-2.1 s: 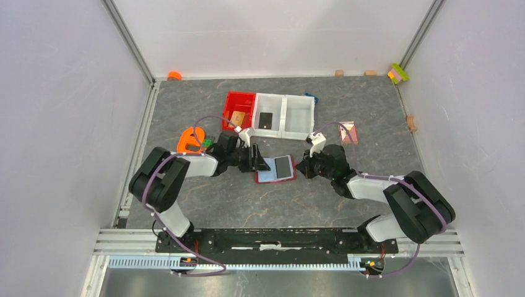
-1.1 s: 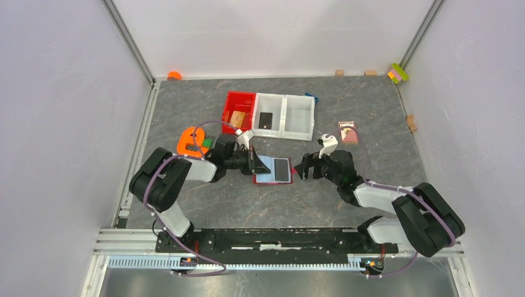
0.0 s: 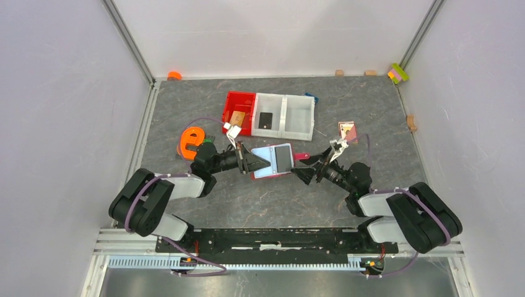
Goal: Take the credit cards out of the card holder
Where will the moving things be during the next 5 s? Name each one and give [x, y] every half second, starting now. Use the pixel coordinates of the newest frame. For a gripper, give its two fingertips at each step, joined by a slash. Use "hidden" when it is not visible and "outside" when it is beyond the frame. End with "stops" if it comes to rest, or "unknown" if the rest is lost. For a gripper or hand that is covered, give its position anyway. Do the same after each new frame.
robot's right gripper: [291, 168]/[300, 159] [291, 169]/[294, 165] [294, 166]/[298, 161] [292, 168]/[297, 162] [295, 171]/[296, 170] [293, 172]/[298, 168] [303, 158]/[316, 150] [308, 141]/[326, 138] [313, 140]/[333, 136] [296, 155]/[309, 143] [294, 164]/[300, 153]

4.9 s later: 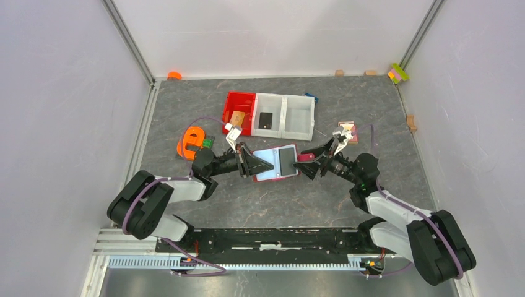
red card holder: [276, 162] [277, 165] [278, 166] [279, 168] [285, 178] stops
dark credit card: [287, 161] [288, 164] [288, 166] [288, 167] [293, 177] [294, 179] [294, 180] [294, 181] [293, 181] [293, 179] [293, 176]
robot's left gripper: [273, 165]/[273, 165] [274, 167]/[274, 167] [274, 168]/[274, 168] [274, 169]/[274, 169] [264, 166]/[270, 167] [277, 171]/[279, 171] [280, 181]/[280, 181] [280, 182]/[280, 182] [282, 183]/[282, 183] [281, 182]/[281, 182] [282, 178]/[285, 178]
robot's right gripper: [294, 163]/[301, 152] [296, 165]/[298, 159] [297, 164]/[297, 163] [298, 165]/[298, 165] [302, 175]/[302, 175] [304, 177]/[304, 177] [302, 179]/[305, 179] [302, 182]/[304, 181] [301, 182]/[301, 182] stops

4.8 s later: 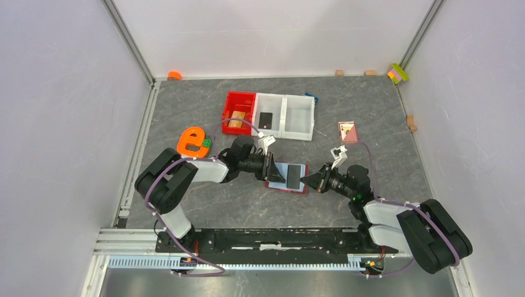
robot's left gripper: [283, 181]/[285, 181] [283, 176]/[285, 177] [285, 175]/[286, 175] [283, 170]/[283, 170] [279, 174]/[281, 174] [283, 175]/[284, 175] [284, 172]/[284, 172] [283, 170]/[283, 170] [281, 171]/[281, 171] [279, 173]/[279, 173] [278, 175]/[278, 175]

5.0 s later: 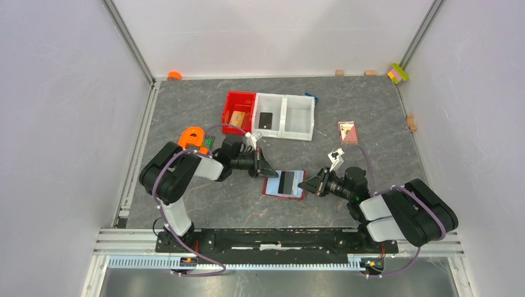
dark credit card: [286, 183] [287, 184] [287, 184] [287, 184] [286, 182] [285, 181] [286, 180] [285, 177] [280, 167] [277, 147] [274, 127]
robot's left gripper: [278, 175]/[278, 175] [278, 179]/[278, 179] [279, 179]/[279, 179] [281, 180]/[281, 180] [281, 181]/[281, 181] [276, 179]/[279, 178] [281, 178]/[283, 177] [283, 174]/[283, 174] [274, 169]/[274, 169] [269, 163]/[269, 163] [273, 125]/[273, 125]

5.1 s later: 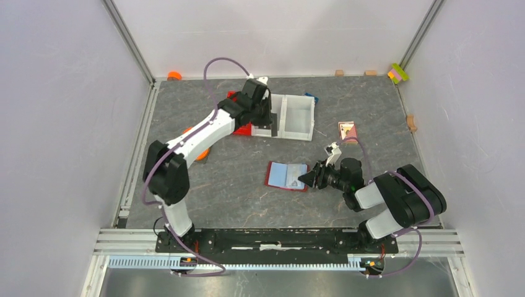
dark credit card: [274, 125] [267, 120] [267, 120] stops
robot's left gripper: [273, 122]/[273, 122] [270, 110]/[270, 110] [267, 112]/[267, 112] [260, 114]/[267, 115] [259, 120]/[268, 121] [249, 163]/[259, 164] [263, 169]/[274, 171] [274, 173]/[276, 173] [274, 174]/[274, 174] stops

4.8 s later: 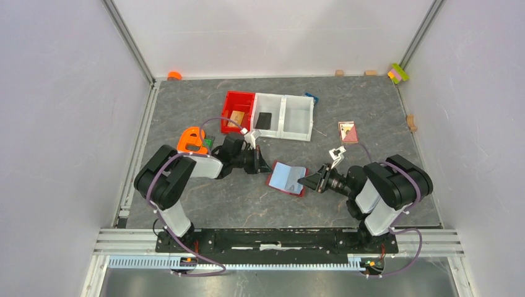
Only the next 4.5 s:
robot's left gripper: [272, 171]/[272, 171] [270, 171]/[271, 171] [267, 165]/[269, 166] [277, 174]/[278, 174] [284, 178]/[284, 178] [285, 180]/[286, 180] [286, 180]/[287, 180] [289, 179]/[289, 179] [287, 182]/[287, 182] [285, 182]/[285, 182]

